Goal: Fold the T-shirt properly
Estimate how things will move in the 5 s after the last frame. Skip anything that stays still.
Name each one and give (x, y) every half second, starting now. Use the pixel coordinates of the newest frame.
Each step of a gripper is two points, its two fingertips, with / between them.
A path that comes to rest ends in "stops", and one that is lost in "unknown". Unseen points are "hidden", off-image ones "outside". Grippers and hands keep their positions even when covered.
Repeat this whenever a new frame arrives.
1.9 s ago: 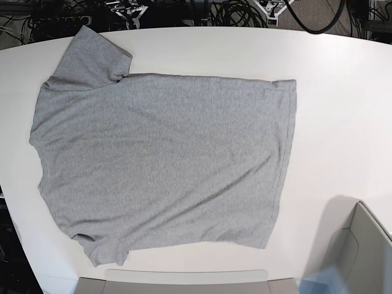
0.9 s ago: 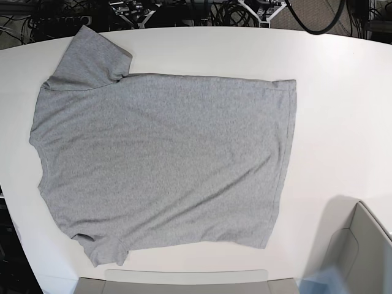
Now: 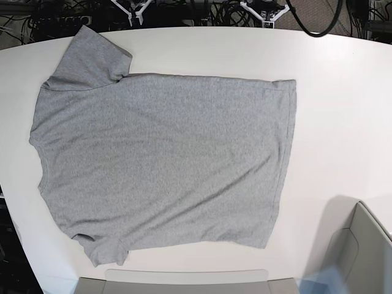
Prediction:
robot's left gripper: (259, 15)/(259, 15) (267, 6)/(267, 6) (310, 31)/(310, 31) (334, 99)/(334, 99) (297, 98)/(297, 98) (299, 96)/(299, 96) (299, 97)/(299, 97) (298, 100)/(298, 100) (284, 88)/(284, 88) (277, 90)/(277, 90) (277, 89)/(277, 89)
robot's right gripper: (140, 7)/(140, 7) outside (63, 44)/(63, 44) (61, 103)/(61, 103) (67, 91)/(60, 89) (59, 52)/(54, 48) (87, 61)/(83, 57) (84, 60)/(79, 57) (83, 62)/(78, 59) (83, 65)/(79, 62) (81, 62)/(80, 62)

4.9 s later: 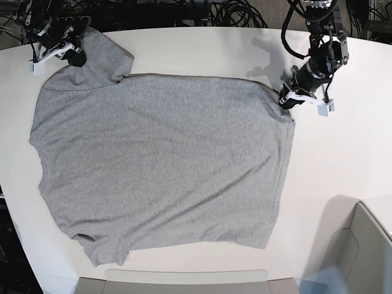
robot's left gripper: (277, 89)/(277, 89) (278, 85)/(278, 85) (286, 100)/(286, 100) (296, 92)/(296, 92) (274, 92)/(274, 92) (263, 90)/(263, 90) (258, 92)/(258, 92) stops

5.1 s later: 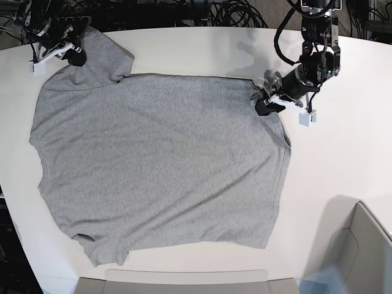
grey T-shirt: (154, 154) (154, 154) (158, 151) (170, 145) (176, 151) (174, 161) (173, 163) (173, 166) stops
robot's left gripper: (259, 90)/(259, 90) (259, 89)/(259, 89) (270, 90)/(270, 90) (294, 69)/(294, 69) (296, 88)/(296, 88) (292, 122)/(292, 122) (300, 141)/(300, 141) (301, 151)/(301, 151) (292, 156)/(292, 156) (295, 152)/(295, 152) (330, 169)/(330, 169)
robot's right gripper: (80, 63)/(80, 62) (79, 64)/(79, 63) (71, 68)/(70, 68) (60, 78)/(59, 78) (50, 111)/(49, 111) (80, 121)/(79, 121) (88, 131)/(87, 131) (82, 154)/(81, 154) (93, 159)/(92, 159) (93, 163)/(82, 163) (91, 170)/(80, 170)

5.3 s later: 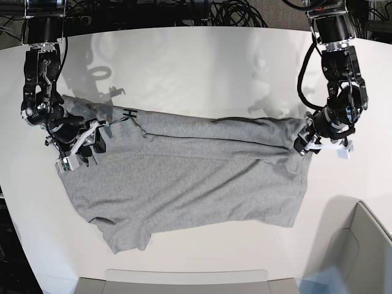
grey T-shirt: (173, 167) (175, 166) (180, 164) (180, 164) (180, 163) (180, 157) (186, 132) (190, 114) (191, 111) (190, 111) (190, 108)
robot's left gripper: (296, 144)/(296, 144) (296, 123)/(296, 123) (301, 128)/(301, 128) (292, 151)/(292, 151) (283, 156)/(283, 156) (284, 128)/(284, 128) (285, 74)/(285, 74) (298, 73)/(298, 73) (303, 89)/(303, 89) (301, 117)/(301, 117) (300, 115)/(300, 115)
robot's right gripper: (100, 151)/(88, 154) (81, 137)/(70, 136) (70, 155)/(59, 156) (110, 141)/(102, 143) (111, 131)/(103, 132) (104, 120)/(97, 122) (94, 83)/(87, 85) (95, 87)/(87, 90) (76, 108)/(68, 110) (96, 157)/(89, 158) (106, 134)/(99, 135)

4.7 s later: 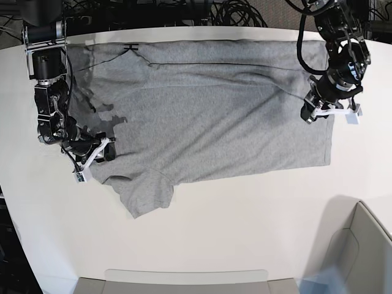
robot's left gripper: (300, 115)/(300, 115) (300, 114)/(300, 114) (300, 114)/(300, 114) (294, 112)/(294, 112) (303, 167)/(303, 167) (322, 162)/(322, 162) (316, 161)/(316, 161) (305, 152)/(305, 152) (302, 147)/(302, 147) stops
robot's right gripper: (109, 156)/(102, 156) (96, 123)/(89, 125) (91, 170)/(79, 172) (115, 177)/(104, 177) (119, 173)/(107, 173) (122, 169)/(110, 170) (122, 169)/(111, 170) (122, 168)/(111, 170) (123, 168)/(111, 170) (123, 168)/(112, 170) (127, 169)/(115, 170)

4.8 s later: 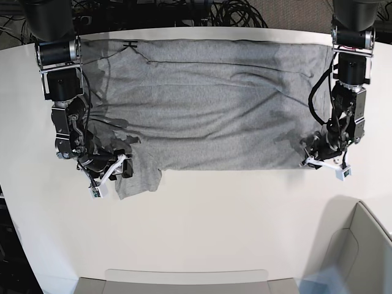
grey T-shirt: (189, 106) (189, 106) (189, 105) (188, 106) (187, 107) (188, 102) (188, 96) (188, 89) (187, 82) (185, 78) (185, 77)
robot's left gripper: (301, 145)/(301, 145) (298, 145)/(298, 145) (295, 142)/(295, 142) (298, 150)/(298, 150) (301, 154)/(301, 154) (311, 158)/(311, 158) (302, 136)/(302, 136) (311, 117)/(311, 117) (311, 106)/(311, 106) (310, 84)/(310, 84) (304, 83)/(304, 83)
robot's right gripper: (127, 169)/(115, 170) (127, 169)/(116, 170) (131, 168)/(130, 168) (119, 181)/(118, 181) (116, 192)/(115, 192) (109, 177)/(108, 177) (101, 155)/(100, 155) (96, 134)/(95, 135) (86, 115)/(85, 116) (80, 95)/(79, 96) (85, 93)/(78, 96)

